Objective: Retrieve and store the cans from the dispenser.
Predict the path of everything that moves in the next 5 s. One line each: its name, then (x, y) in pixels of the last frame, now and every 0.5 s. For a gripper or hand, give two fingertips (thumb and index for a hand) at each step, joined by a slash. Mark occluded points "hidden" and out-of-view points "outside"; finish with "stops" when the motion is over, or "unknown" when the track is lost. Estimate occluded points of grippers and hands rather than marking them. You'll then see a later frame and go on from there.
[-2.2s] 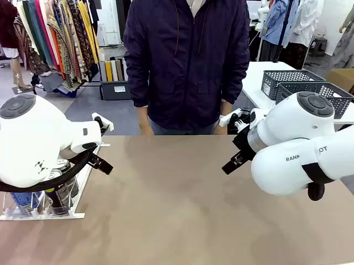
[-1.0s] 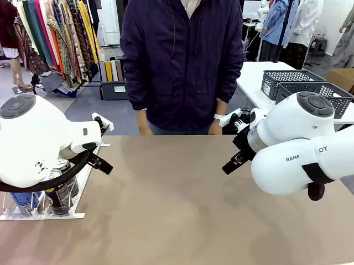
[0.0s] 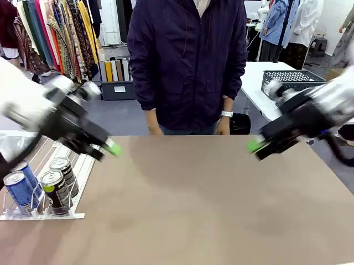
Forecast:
gray plastic basket: (314, 100) (314, 100) (314, 100) (307, 104) (292, 124) (283, 161) (284, 174) stops
hand on the left: (163, 138)/(160, 145) (222, 132)/(220, 139) (297, 90)/(305, 102) (290, 93)/(302, 103) (263, 104)/(270, 115) (243, 123)/(241, 139) (239, 137)/(240, 153) (214, 132)/(215, 144) (189, 126)/(190, 135) (167, 132)/(166, 139) (148, 139)/(145, 146)
hand on the right: (218, 135)/(221, 142) (240, 119)/(243, 124) (283, 76)/(281, 86) (278, 83)/(280, 89) (272, 97)/(278, 96) (284, 126)/(296, 124) (282, 137)/(294, 136) (256, 134)/(264, 135) (230, 130)/(233, 134) (217, 133)/(220, 139) (210, 137)/(214, 144)
robot's left gripper: (124, 158)/(108, 163) outside outside outside outside (31, 140)/(5, 147) (36, 140)/(11, 146) (55, 160)/(29, 164) (65, 176)/(36, 178) (71, 186)/(43, 186) (72, 186)/(43, 186)
robot's right gripper: (256, 165)/(246, 153) outside outside outside stops

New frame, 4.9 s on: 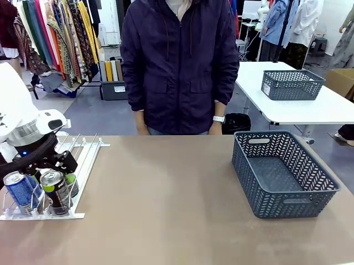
black Pepsi can: (56, 192) (56, 192) (55, 193) (49, 186) (23, 158) (28, 143) (95, 148) (162, 153) (187, 168) (180, 176) (181, 181)
black Pepsi can: (65, 178) (65, 178) (66, 178) (64, 181) (56, 192) stops
hand on the left: (150, 139)/(147, 145) (147, 139)/(144, 146) (153, 139)/(150, 146) (163, 138)/(160, 145) (173, 139)/(169, 146) (179, 139)/(175, 146) (172, 138)/(168, 145) (164, 138)/(160, 145) (160, 138)/(158, 145) (160, 138)/(157, 145) (164, 137)/(160, 144)
hand on the right: (209, 137)/(213, 144) (212, 137)/(216, 143) (215, 135)/(219, 142) (222, 133)/(226, 141) (235, 136)/(239, 142) (241, 137)/(244, 144) (233, 137)/(236, 144) (225, 136)/(228, 144) stops
robot's left gripper: (72, 185)/(44, 185) (71, 189)/(43, 188) (67, 192)/(48, 191) (65, 188)/(46, 187) (32, 142)/(8, 141) (26, 128)/(3, 127) (58, 128)/(36, 126) (176, 148)/(160, 143) (197, 175)/(183, 168) (191, 182)/(177, 174) (193, 183)/(176, 173)

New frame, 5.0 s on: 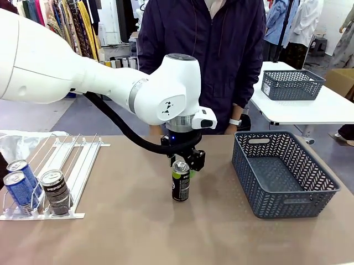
black Pepsi can: (181, 181) (181, 181) (181, 181) (181, 181) (181, 180) (200, 167) (268, 127) (272, 138) (277, 149) (279, 155) (279, 155)
hand on the left: (164, 137)/(160, 144) (175, 129)/(174, 138) (186, 128)/(186, 139) (193, 156)/(191, 167) (193, 175)/(187, 178) (207, 162)/(204, 170) (254, 113)/(269, 127) (218, 121)/(226, 133) (182, 129)/(182, 138) (154, 136)/(151, 143) (141, 140)/(137, 146)
hand on the right: (225, 136)/(228, 144) (225, 136)/(229, 144) (226, 136)/(229, 143) (227, 135)/(230, 142) (229, 134)/(232, 141) (231, 133)/(233, 140) (231, 132)/(234, 139) (224, 134)/(228, 141) (218, 135)/(221, 143) (212, 137)/(216, 144) (210, 139)/(213, 146)
robot's left gripper: (193, 183)/(176, 173) (193, 162)/(171, 153) (134, 107)/(114, 114) outside outside outside outside (54, 146)/(27, 158) (61, 164)/(30, 171) (66, 178)/(36, 183) (71, 188)/(41, 192)

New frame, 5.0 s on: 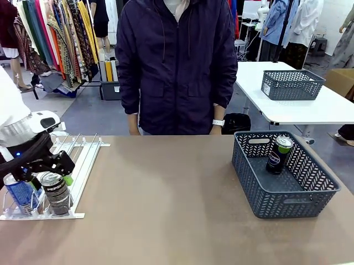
black Pepsi can: (56, 192) (56, 192) (56, 193) (50, 183) (35, 161) (22, 141) (51, 124) (129, 118) (153, 144) (172, 166) (169, 170)
hand on the left: (141, 140)/(137, 146) (141, 140)/(137, 146) (152, 139)/(149, 146) (163, 139)/(160, 146) (163, 139)/(159, 146) (163, 139)/(160, 146) (163, 139)/(159, 146) (162, 139)/(158, 146) (160, 138)/(157, 145) stops
hand on the right: (210, 139)/(213, 146) (212, 138)/(216, 145) (220, 138)/(224, 145) (228, 137)/(232, 145) (229, 137)/(232, 144) (228, 137)/(231, 144) (226, 136)/(230, 144) (226, 136)/(229, 143) stops
robot's left gripper: (71, 188)/(41, 192) (70, 187)/(40, 190) (66, 190)/(45, 192) (64, 189)/(44, 190) (39, 136)/(15, 137) (26, 118)/outside (36, 120)/(11, 120) (150, 120)/(133, 115) (185, 163)/(171, 157) (179, 174)/(166, 167) (178, 177)/(164, 171)

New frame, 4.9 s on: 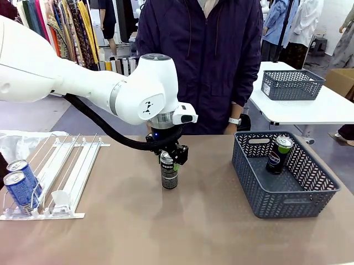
black Pepsi can: (169, 169) (169, 171) (169, 171) (185, 163) (201, 156) (257, 140) (265, 160) (268, 168) (268, 168) (268, 168) (272, 164)
hand on the left: (158, 138)/(155, 145) (156, 136)/(153, 144) (167, 128)/(165, 132) (185, 135)/(183, 142) (204, 142)/(201, 152) (244, 116)/(253, 128) (234, 120)/(238, 130) (188, 129)/(186, 137) (151, 136)/(147, 143) (173, 129)/(171, 135) (217, 116)/(216, 122)
hand on the right: (223, 135)/(227, 142) (222, 136)/(226, 143) (223, 136)/(226, 143) (225, 135)/(228, 142) (226, 134)/(230, 141) (227, 134)/(230, 141) (224, 134)/(227, 141) (216, 136)/(220, 143) (212, 137)/(216, 144) (234, 132)/(239, 137) (264, 123)/(273, 123)
robot's left gripper: (177, 177)/(164, 171) (181, 171)/(160, 162) (149, 108)/(124, 106) (35, 91)/(30, 110) outside (4, 97)/(3, 119) (6, 101)/(4, 123) (22, 145)/outside outside outside (12, 163)/outside

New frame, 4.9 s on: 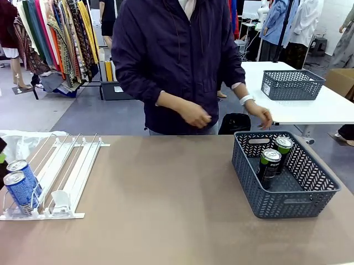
gray plastic basket: (284, 174) (296, 152) (308, 131) (314, 108) (315, 102) stops
gray plastic basket with white label: (293, 84) (293, 84) (293, 84) (293, 84) (293, 84) (293, 84) (293, 84) (293, 84) (293, 84) (293, 82) (297, 68)
black Pepsi can: (279, 155) (290, 138) (301, 120) (306, 102) (306, 97) stops
black Pepsi can: (268, 168) (288, 149) (309, 129) (320, 107) (319, 100) stops
blue can: (22, 193) (22, 193) (22, 193) (22, 193) (22, 193) (17, 188) (8, 179) (0, 171) hidden hidden hidden
blue can: (25, 180) (25, 180) (25, 180) (25, 180) (25, 180) (23, 183) (19, 189) (16, 194) stops
hand on the left: (210, 117)/(209, 122) (243, 114)/(246, 120) (276, 111)/(284, 118) (302, 98)/(313, 104) (302, 93)/(312, 102) (266, 103)/(272, 113) (209, 121)/(210, 129) (152, 139)/(148, 146) (198, 130)/(195, 137) (239, 117)/(237, 123) (264, 86)/(266, 92)
hand on the right: (262, 125)/(270, 126) (274, 114)/(283, 113) (285, 103)/(296, 100) (284, 90)/(293, 86) (280, 86)/(286, 82) (264, 98)/(268, 96) (238, 117)/(242, 120) (212, 137)/(216, 144) (221, 126)/(225, 132) (232, 112)/(235, 116) (250, 82)/(254, 83)
robot's left gripper: (7, 161)/outside (25, 173)/outside (35, 186)/outside (37, 189)/(2, 193) (35, 186)/(2, 190) (30, 191)/(9, 193) (28, 188)/(7, 190) outside outside outside (13, 106)/outside

